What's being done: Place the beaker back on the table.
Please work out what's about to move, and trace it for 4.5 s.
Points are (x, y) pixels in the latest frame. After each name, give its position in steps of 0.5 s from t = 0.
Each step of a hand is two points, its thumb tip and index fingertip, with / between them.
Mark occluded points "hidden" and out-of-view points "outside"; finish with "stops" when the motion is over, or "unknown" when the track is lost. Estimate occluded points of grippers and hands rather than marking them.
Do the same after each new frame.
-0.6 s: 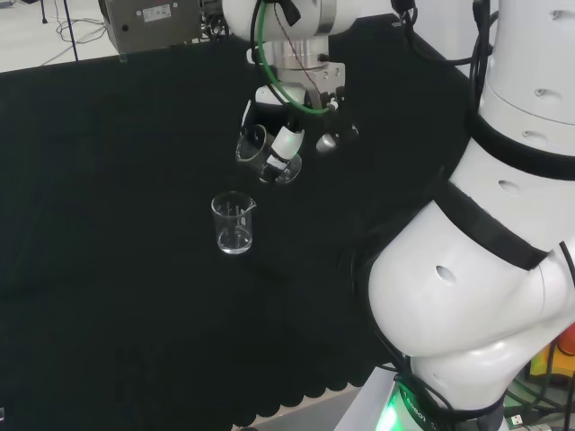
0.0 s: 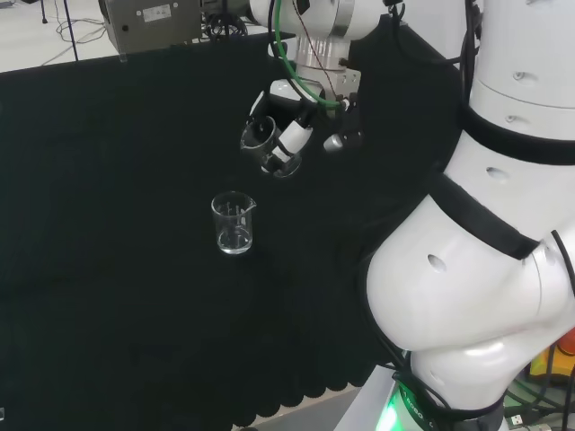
clear glass beaker: (270, 147) (266, 147) (261, 146) (252, 153) stops
five-fingered robot hand: (267, 169)/(248, 127) (261, 167)/(246, 126) (256, 166)/(243, 125) (248, 170)/(234, 133) (245, 173)/(233, 137) (243, 173)/(231, 139) (243, 174)/(232, 140) (244, 173)/(234, 138) (244, 168)/(234, 128) (244, 162)/(235, 118)

